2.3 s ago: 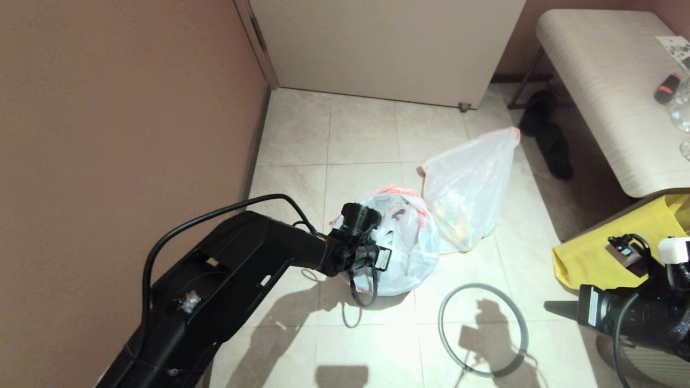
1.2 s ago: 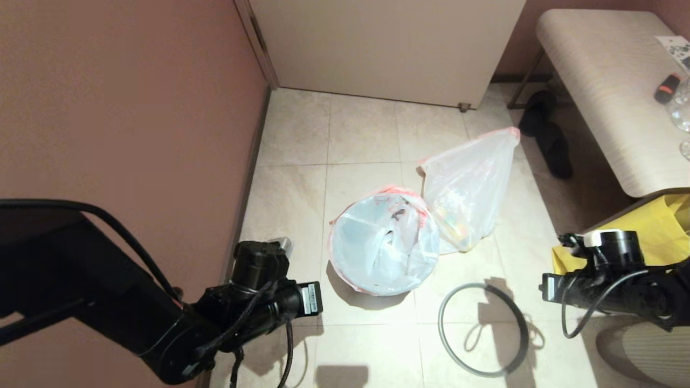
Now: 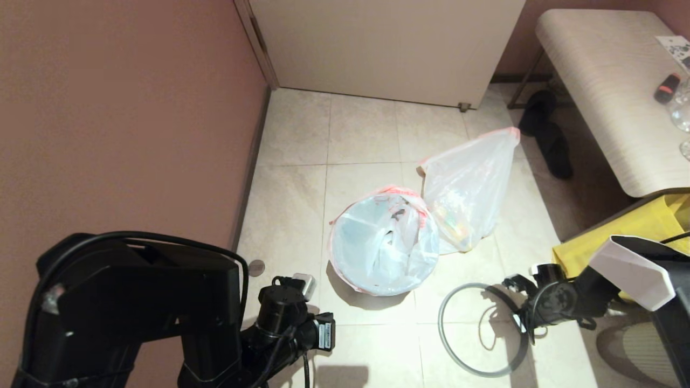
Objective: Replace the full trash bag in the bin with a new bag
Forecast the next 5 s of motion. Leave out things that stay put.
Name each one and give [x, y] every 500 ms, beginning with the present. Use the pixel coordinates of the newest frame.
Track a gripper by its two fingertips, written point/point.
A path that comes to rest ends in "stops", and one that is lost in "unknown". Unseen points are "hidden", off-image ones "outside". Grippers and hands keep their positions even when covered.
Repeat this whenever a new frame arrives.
gray plastic ring: [483, 330] [483, 330] [484, 330] [487, 331] [493, 322] [505, 254] [505, 136] [413, 155] [390, 186] [384, 220] [379, 249]
robot's left gripper: [328, 316]/[329, 316] [330, 318]/[330, 318] [330, 319]/[331, 319] [331, 319]/[331, 320] [330, 317]/[331, 317] [327, 312]/[328, 312] [327, 309]/[328, 310] [321, 295]/[322, 295] [313, 288]/[314, 288] stops
robot's right gripper: [517, 320]/[517, 320] [512, 312]/[525, 306] [510, 317]/[531, 307] [522, 319]/[524, 318] [529, 310]/[531, 309] [557, 246]/[559, 245] [564, 129]/[568, 128] [463, 144]/[465, 144] [441, 205]/[443, 206] [436, 237]/[438, 237] [429, 248]/[432, 249]

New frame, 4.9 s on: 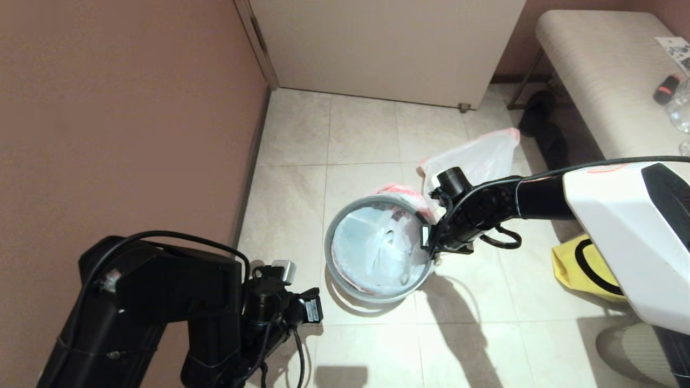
gray plastic ring: [379, 249] [379, 245] [387, 238] [390, 238] [385, 239] stops
robot's left gripper: [314, 291]/[315, 291] [315, 292]/[316, 292] [316, 293]/[317, 293] [318, 296]/[318, 296] [317, 297]/[318, 297] [317, 297]/[318, 297] [317, 296]/[318, 297] [316, 295]/[317, 295] [312, 253]/[313, 253] [326, 225]/[327, 225] [326, 234]/[327, 234]
robot's right gripper: [430, 248]/[432, 248] [428, 245]/[431, 246] [442, 234]/[445, 235] [441, 238]/[443, 238] [435, 240]/[438, 240] [431, 245]/[433, 245] [423, 246]/[435, 247] [420, 237]/[452, 239] [437, 224]/[467, 228] [467, 213]/[468, 213] [455, 237]/[455, 237]

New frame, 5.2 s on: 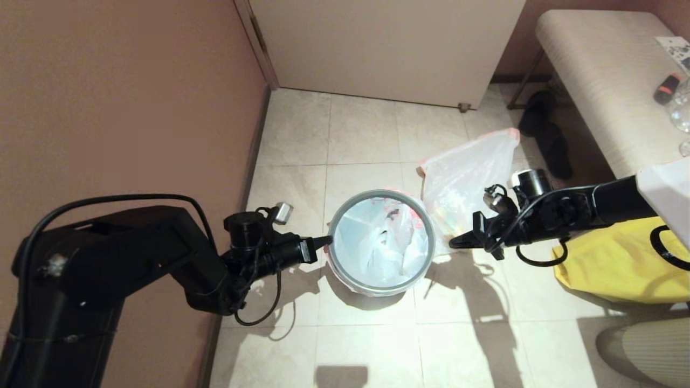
gray plastic ring: [381, 241] [379, 241] [377, 241] [377, 242] [379, 242] [382, 243] [387, 244] [397, 248] [383, 260] [378, 253] [378, 253]
round trash bin with white liner: [381, 244] [379, 244] [378, 244] [378, 244] [380, 244] [382, 245] [386, 246] [394, 250] [383, 262] [377, 257] [377, 257]
robot's left gripper: [329, 238]/[330, 238] [335, 242]/[336, 242] [335, 243]/[335, 243] [335, 239]/[336, 239] [336, 238]/[336, 238] [337, 240]/[337, 240] [337, 242]/[337, 242] [322, 228]/[322, 228] [306, 221]/[306, 221] [214, 219]/[215, 219] [24, 319]/[24, 319]
robot's right gripper: [450, 243]/[450, 244] [436, 251]/[437, 251] [433, 250]/[433, 251] [430, 250]/[430, 251] [425, 254]/[426, 255] [423, 259]/[424, 259] [424, 258]/[425, 259] [439, 235]/[439, 235] [496, 183]/[497, 184] [660, 203]/[661, 204] outside

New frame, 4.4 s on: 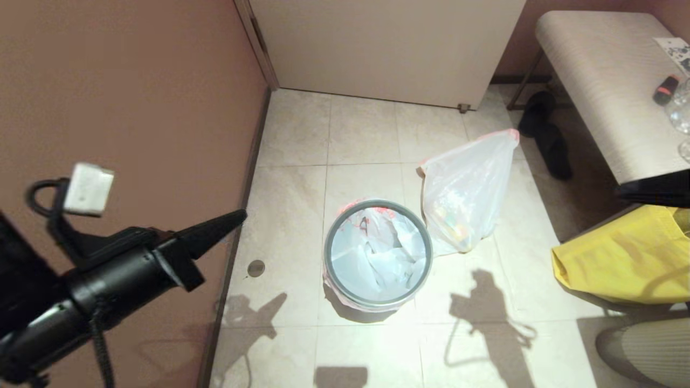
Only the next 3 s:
robot's left gripper: [242, 215]/[242, 215] [58, 284]/[59, 284] outside outside stops
robot's right gripper: [618, 189]/[619, 190] [602, 190]/[602, 191] outside outside outside outside outside

